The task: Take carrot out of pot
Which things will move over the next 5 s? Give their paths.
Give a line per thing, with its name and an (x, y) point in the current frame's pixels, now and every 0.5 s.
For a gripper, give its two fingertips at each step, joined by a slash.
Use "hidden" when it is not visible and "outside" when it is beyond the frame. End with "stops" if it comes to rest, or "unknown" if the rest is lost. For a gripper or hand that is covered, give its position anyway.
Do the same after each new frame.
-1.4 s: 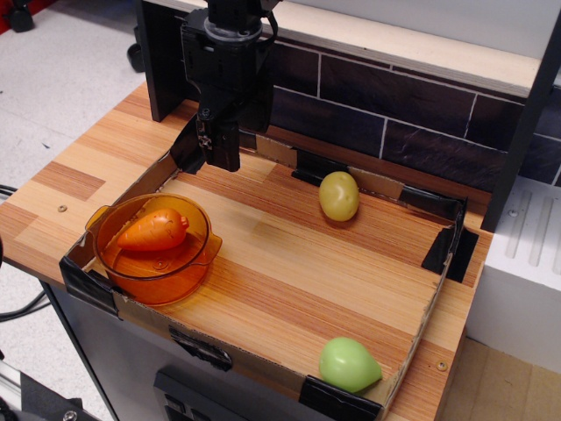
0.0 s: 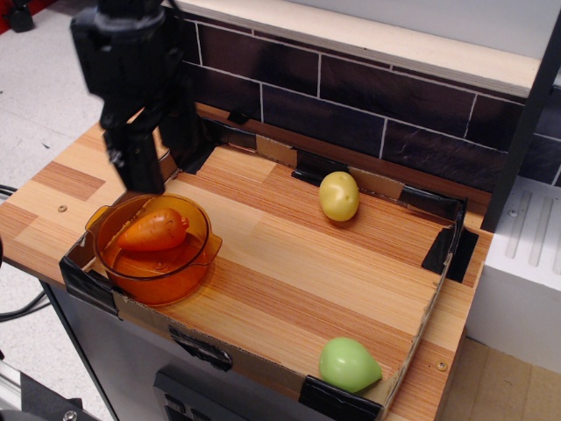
orange toy carrot: (155, 231) (155, 231) (155, 231) (153, 236) (151, 241) (149, 244) (145, 247) (142, 185) (235, 189) (291, 223) (330, 250)
black robot gripper: (149, 190)/(184, 149) (146, 219)/(179, 175) (144, 248)/(174, 200) (143, 260)/(174, 211) (143, 272)/(174, 222) (144, 280)/(174, 232) (147, 277)/(170, 241) (146, 216)/(164, 183) (238, 221)/(251, 186) (298, 252)/(310, 215) (337, 278)/(349, 239)

